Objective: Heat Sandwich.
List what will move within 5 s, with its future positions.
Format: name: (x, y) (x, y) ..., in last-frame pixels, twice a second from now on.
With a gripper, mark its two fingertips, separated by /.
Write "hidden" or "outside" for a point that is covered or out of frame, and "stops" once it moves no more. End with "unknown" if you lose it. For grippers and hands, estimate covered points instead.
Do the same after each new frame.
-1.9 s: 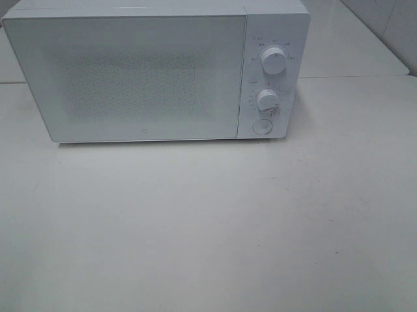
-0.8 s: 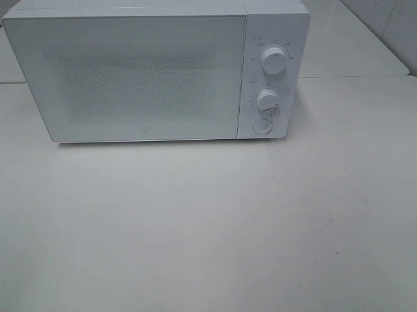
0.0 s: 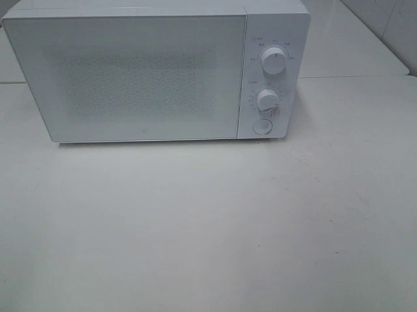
black robot gripper: outside outside outside outside outside (369, 56)/(374, 53) (323, 83)/(327, 79) (270, 117)/(275, 114) (255, 137)/(260, 135) (259, 129)/(263, 131) (265, 124)/(267, 128)

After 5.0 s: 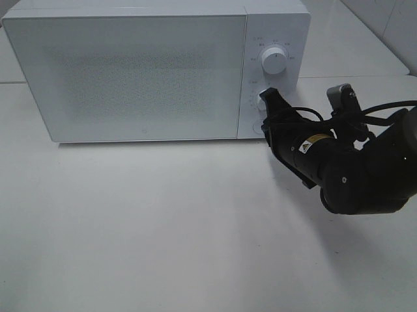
white microwave door: (133, 78) (133, 78) (133, 78) (133, 78) (133, 78) (133, 78) (133, 78) (133, 78) (133, 78) (133, 78) (117, 109)
black robot gripper: (265, 124)/(267, 128) (263, 130)/(264, 134) (256, 131)/(257, 135) (253, 124)/(254, 128) (261, 125)/(262, 129) (262, 126)/(263, 130) (258, 126)/(260, 130) stops

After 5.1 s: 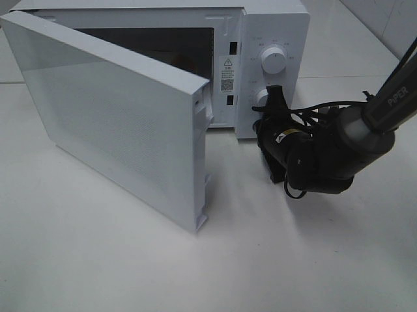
white microwave door: (113, 117) (86, 139) (81, 142) stops
black robot gripper: (258, 123)/(259, 127) (258, 123)/(259, 127) (263, 120)/(264, 124) (271, 114)/(272, 118) (278, 108)/(280, 112) (294, 98)/(296, 102) (314, 86)/(317, 89) (329, 75)/(334, 78) (323, 72)/(335, 74) (335, 88)/(343, 106) (351, 109)/(352, 147)

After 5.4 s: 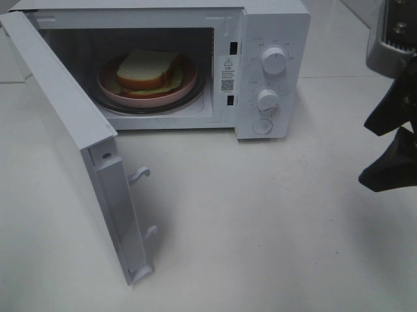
black robot gripper: (365, 125)/(360, 180) (330, 146)/(355, 209) (273, 133)/(290, 185) (225, 120)/(236, 164) (211, 116)/(221, 158) (190, 106)/(199, 145) (176, 100)/(184, 137) (169, 99)/(176, 135) (164, 98)/(171, 135) (156, 91)/(162, 125) (155, 82)/(161, 115)

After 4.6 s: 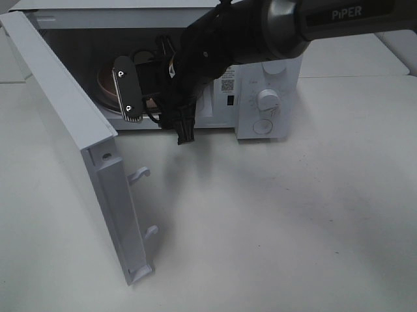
pink plate: (147, 81) (147, 81) (147, 81) (147, 81) (147, 81) (147, 81) (147, 81) (147, 81) (147, 80) (155, 75) (162, 71)
sandwich: (149, 73) (149, 73) (149, 73) (149, 73) (149, 73) (149, 73) (149, 73) (149, 73) (149, 73) (157, 70) (164, 68)
black robot gripper: (154, 90)/(160, 123) (156, 80)/(161, 113) (154, 84)/(160, 116) (162, 82)/(167, 112) (161, 75)/(166, 103) (159, 73)/(164, 100) (157, 76)/(162, 102) (161, 84)/(165, 104) (160, 92)/(161, 100) stops

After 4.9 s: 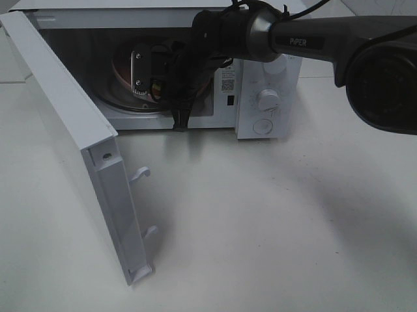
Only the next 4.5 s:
pink plate: (162, 71) (162, 71) (161, 71) (158, 73) (147, 75) (144, 84) (138, 91) (146, 100) (149, 113) (147, 118)
sandwich: (164, 68) (164, 68) (163, 68) (160, 68) (151, 70) (148, 79) (142, 85) (148, 93) (150, 104) (149, 108)
black robot gripper: (159, 94)/(160, 99) (159, 94)/(160, 99) (157, 94)/(159, 100) (153, 95)/(154, 101) (146, 97)/(147, 103) (146, 109)/(147, 116) (144, 121)/(146, 128) (157, 133)/(159, 140) (163, 150)/(165, 157) (165, 158)/(167, 165)

